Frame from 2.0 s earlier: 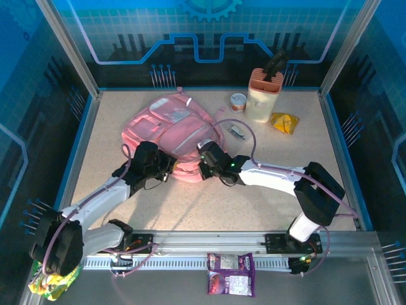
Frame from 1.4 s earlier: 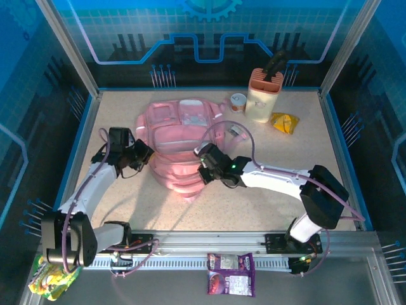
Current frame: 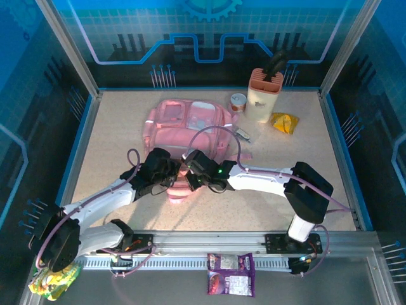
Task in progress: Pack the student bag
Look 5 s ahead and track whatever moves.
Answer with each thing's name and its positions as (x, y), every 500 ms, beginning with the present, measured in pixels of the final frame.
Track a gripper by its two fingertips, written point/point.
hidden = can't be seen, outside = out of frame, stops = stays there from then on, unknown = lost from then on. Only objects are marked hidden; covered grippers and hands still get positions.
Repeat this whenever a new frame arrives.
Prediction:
pink backpack: (186, 144) (181, 144) (177, 142) (176, 141) (176, 141) (175, 140) (174, 140) (173, 140) stops
small gray stapler: (242, 134) (244, 137) (247, 143) hidden hidden hidden hidden hidden hidden hidden hidden
robot's left gripper: (179, 169)/(179, 166) (158, 161)/(159, 161) (143, 156)/(143, 156) (141, 152)/(141, 152) (136, 154)/(140, 145) (148, 154)/(160, 143) (152, 158)/(168, 147) (149, 163)/(167, 151) (154, 167)/(174, 154) (158, 165)/(178, 152) (156, 164)/(174, 150)
robot's right gripper: (190, 176)/(191, 176) (200, 168)/(200, 168) (201, 153)/(201, 153) (201, 146)/(203, 146) (190, 143)/(203, 140) (184, 142)/(197, 143) (181, 144)/(189, 145) (182, 142)/(182, 143) (179, 139)/(180, 140) (177, 139)/(177, 139) (176, 139)/(176, 139)

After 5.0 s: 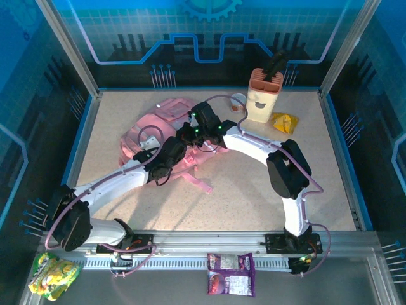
robot's left gripper: (156, 164)/(175, 150) (154, 162)/(166, 152) (154, 162)/(169, 151) (153, 162)/(170, 147) (150, 170)/(165, 155) (139, 173)/(152, 160) (156, 160)/(172, 147) (154, 162)/(169, 148) (157, 157)/(163, 152) (159, 155)/(159, 154) (156, 161)/(156, 161)

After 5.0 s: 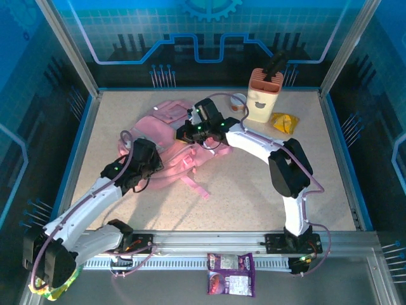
pink backpack: (170, 143) (166, 149) (164, 152) (164, 152) (166, 151) (169, 148) (175, 146) stops
robot's left gripper: (156, 161)/(156, 161) (181, 165)/(181, 164) (187, 165)/(187, 165) (184, 166)/(184, 166) (160, 170)/(161, 170) (163, 174)/(163, 174) (187, 173)/(187, 173) (190, 172)/(190, 172) (168, 171)/(168, 171) (163, 170)/(171, 168) (175, 171)/(192, 168)
robot's right gripper: (176, 138)/(176, 138) (181, 126)/(188, 129) (181, 142)/(187, 145) (185, 146)/(185, 146) (190, 139)/(190, 139) (196, 128)/(204, 132) (198, 146)/(209, 152) (196, 150)/(200, 153) (198, 147)/(199, 147) (200, 141)/(211, 146) (226, 133)/(245, 136)

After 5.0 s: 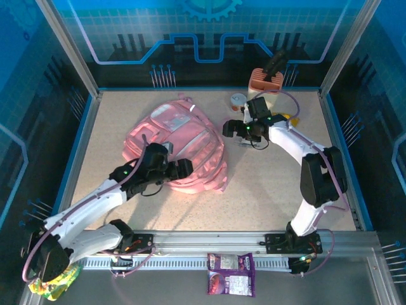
small gray stapler: (249, 143) (249, 145) (250, 151) (248, 154) hidden hidden hidden (242, 140) (233, 149) (214, 148) (213, 151)
robot's left gripper: (174, 171)/(191, 167) (182, 166)/(203, 162) (180, 164)/(201, 160) (177, 161)/(198, 160) (176, 158)/(198, 158) (174, 158)/(196, 158) (172, 155)/(195, 157) (181, 148)/(202, 158) (181, 147)/(192, 154) (185, 142)/(186, 142) (194, 138)/(195, 138)
robot's right gripper: (226, 132)/(245, 136) (232, 132)/(250, 135) (234, 144)/(252, 149) (237, 160)/(253, 162) (237, 159)/(251, 158) (241, 161)/(251, 159) (242, 162)/(250, 161) (243, 159)/(252, 157) (238, 164)/(246, 162) (219, 163)/(228, 160) (207, 149)/(218, 147)

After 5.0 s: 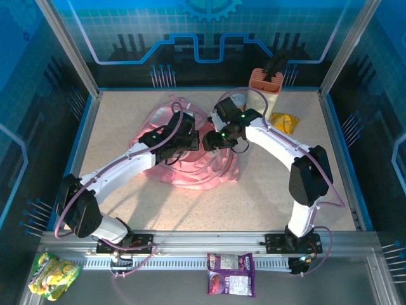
pink backpack: (185, 144) (186, 144) (186, 144) (185, 144) (184, 144) (184, 144) (187, 142) (193, 141) stops
robot's left gripper: (194, 138)/(195, 138) (196, 139)/(196, 139) (193, 138)/(194, 137) (194, 142)/(199, 141) (165, 161)/(177, 156) (172, 163)/(180, 156) (180, 157)/(181, 156) (195, 157)/(195, 156) (194, 156)/(194, 155) (193, 156)/(193, 155) (190, 155)/(190, 155)
robot's right gripper: (206, 148)/(217, 146) (204, 152)/(210, 153) (192, 150)/(197, 151) (212, 148)/(217, 150) (215, 159)/(225, 158) (209, 167)/(220, 164) (209, 170)/(221, 166) (200, 172)/(209, 169) (205, 167)/(210, 166) (203, 167)/(209, 165) (207, 168)/(208, 167)

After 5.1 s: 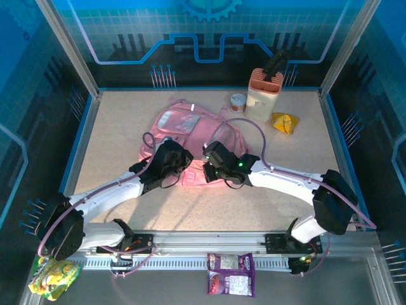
pink backpack: (192, 143) (189, 144) (186, 144) (184, 145) (183, 145) (179, 145) (174, 145) (174, 146) (172, 146) (168, 150) (167, 153)
robot's left gripper: (189, 156)/(189, 156) (176, 157)/(176, 156) (178, 157)/(179, 156) (179, 156)/(179, 156) (178, 156)/(178, 155) (168, 156)/(169, 156) (166, 163)/(174, 154) (184, 168)/(187, 162) (180, 165)/(180, 164) (162, 167)/(163, 166) (144, 163)/(151, 153)
robot's right gripper: (209, 168)/(210, 168) (220, 161)/(220, 161) (197, 174)/(205, 169) (196, 173)/(203, 169) (201, 169)/(201, 169) (203, 167)/(204, 167) (199, 168)/(199, 168) (200, 169)/(200, 168) (209, 155)/(210, 155) (207, 157)/(208, 157) (188, 173)/(188, 173)

